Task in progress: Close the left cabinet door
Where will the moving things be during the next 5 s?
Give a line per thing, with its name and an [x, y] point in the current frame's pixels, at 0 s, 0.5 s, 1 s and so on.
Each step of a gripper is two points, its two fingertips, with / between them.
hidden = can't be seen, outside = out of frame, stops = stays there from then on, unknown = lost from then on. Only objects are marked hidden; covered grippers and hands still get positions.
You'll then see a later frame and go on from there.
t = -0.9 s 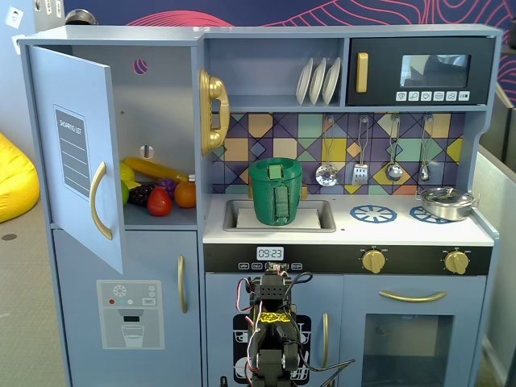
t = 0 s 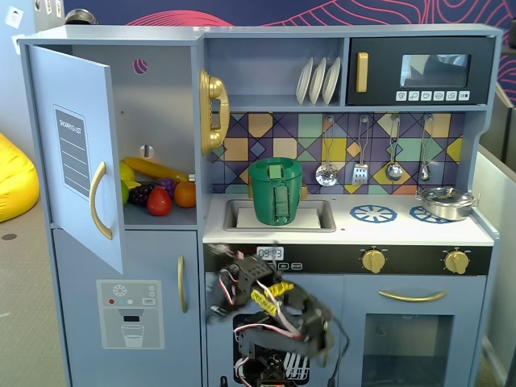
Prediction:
blue cabinet door with shopping list: [76, 155] [76, 155] [76, 155] [76, 155] [82, 153] [101, 148] [111, 141] [115, 136] stops
black robot gripper: [210, 289]/[210, 297] [118, 291]/[115, 300] [62, 274]/[59, 284] [51, 264]/[47, 274] [69, 263]/[64, 273] [108, 234]/[101, 242] [148, 217]/[139, 223] [174, 211]/[163, 217] [201, 226]/[193, 233] [237, 250]/[233, 257] [273, 274]/[272, 282]

